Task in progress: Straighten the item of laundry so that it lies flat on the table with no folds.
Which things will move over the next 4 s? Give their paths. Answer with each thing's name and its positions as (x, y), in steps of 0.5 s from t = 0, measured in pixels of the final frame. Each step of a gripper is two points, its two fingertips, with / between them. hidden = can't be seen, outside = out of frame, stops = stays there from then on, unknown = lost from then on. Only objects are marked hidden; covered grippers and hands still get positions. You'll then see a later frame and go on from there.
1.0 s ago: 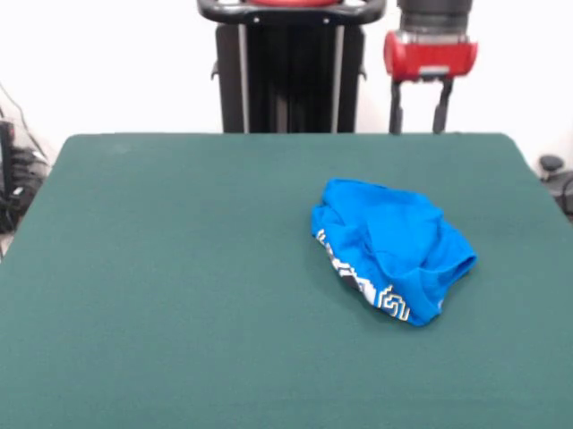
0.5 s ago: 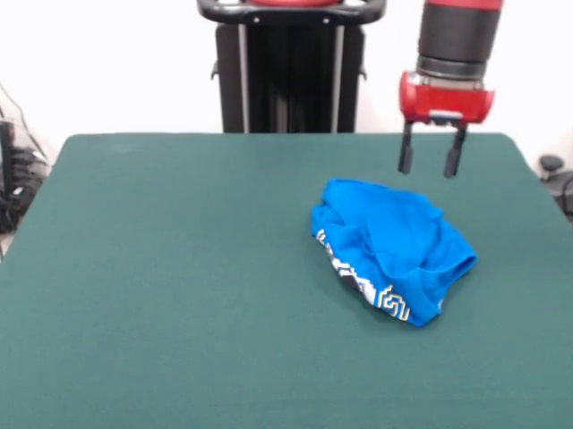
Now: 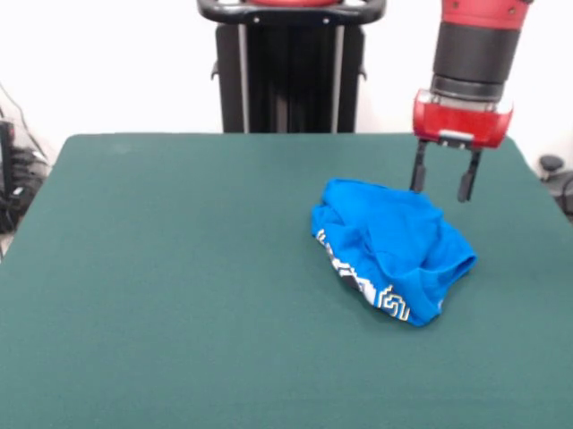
blue printed T-shirt: (394, 247) (394, 247) (392, 248) (395, 244) (410, 212) (396, 164) (273, 162) (258, 148) (284, 145)
gripper: (463, 200)/(428, 194) (423, 224)/(390, 215) (392, 249)/(368, 242) (383, 240)/(382, 240) (430, 186)/(429, 186) (394, 132)/(394, 132) (259, 136)/(259, 136) (263, 121)/(263, 121) (303, 116)/(303, 115)

